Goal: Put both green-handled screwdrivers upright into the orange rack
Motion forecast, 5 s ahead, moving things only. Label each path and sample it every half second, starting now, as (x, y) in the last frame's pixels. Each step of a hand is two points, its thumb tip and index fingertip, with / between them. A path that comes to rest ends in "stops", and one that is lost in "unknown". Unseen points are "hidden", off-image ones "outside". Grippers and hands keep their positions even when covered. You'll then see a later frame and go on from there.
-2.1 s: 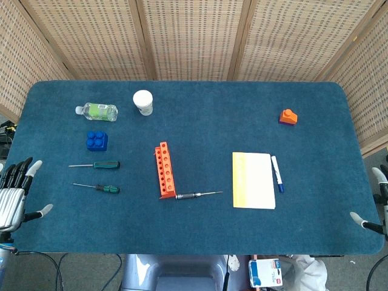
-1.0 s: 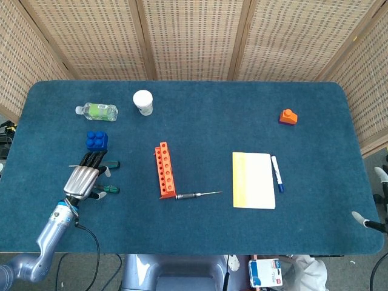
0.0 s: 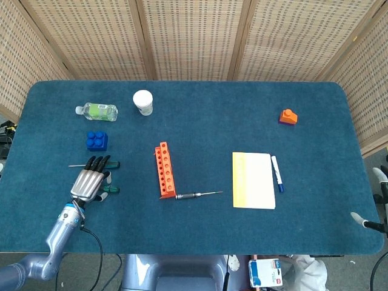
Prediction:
green and black screwdriver: (101, 188) (101, 188) (103, 182) (125, 178) (154, 178) (166, 177) (168, 177) (168, 177) (170, 178) stops
left robot hand: (107, 193)/(109, 182) (109, 194)/(110, 185) (112, 189)/(112, 179) (129, 184)/(127, 173) (156, 183)/(153, 171) (169, 182)/(166, 170) (170, 181)/(168, 170) (171, 182)/(168, 170) (173, 182)/(170, 171) (172, 184)/(170, 172) (170, 185)/(168, 174)
right robot hand: (352, 213)/(373, 169) (352, 213)/(374, 168) (351, 213)/(373, 168) (353, 212)/(375, 167) (355, 210)/(379, 166) stops

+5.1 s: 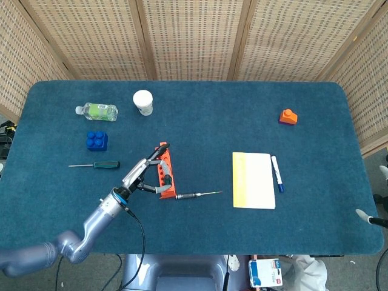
left robot hand: (170, 186)/(168, 175) (169, 186)/(166, 175) (167, 183)/(170, 172) (156, 181)/(161, 154) (128, 172)/(131, 141) (108, 169)/(109, 148) (105, 168)/(106, 154) (106, 168)/(108, 156) (109, 170)/(111, 158) (112, 170)/(113, 159) (113, 167)/(113, 157)
right robot hand: (356, 210)/(380, 166) (356, 210)/(379, 167) (355, 210)/(379, 167) (355, 211)/(379, 167) (354, 211)/(376, 167) stops

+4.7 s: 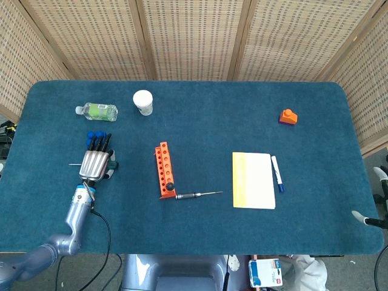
longer green-handled screwdriver: (99, 165) (104, 159) (110, 154) (118, 153) (142, 150) (153, 147) (155, 144) (157, 144) (158, 145) (160, 146) (162, 150)
left robot hand: (113, 170)/(113, 160) (112, 165)/(112, 154) (110, 160)/(110, 149) (118, 158)/(118, 146) (140, 154)/(141, 140) (152, 150)/(153, 137) (154, 146)/(155, 133) (157, 146)/(157, 133) (158, 147)/(159, 134) (161, 149)/(162, 136) (164, 153)/(165, 143)

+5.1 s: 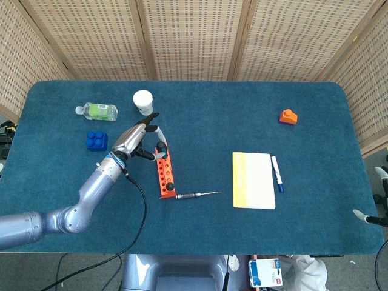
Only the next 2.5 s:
left robot hand: (164, 153)/(166, 145) (164, 155)/(164, 143) (165, 158)/(166, 147) (162, 154)/(167, 130) (160, 164)/(163, 119) (155, 169)/(160, 120)

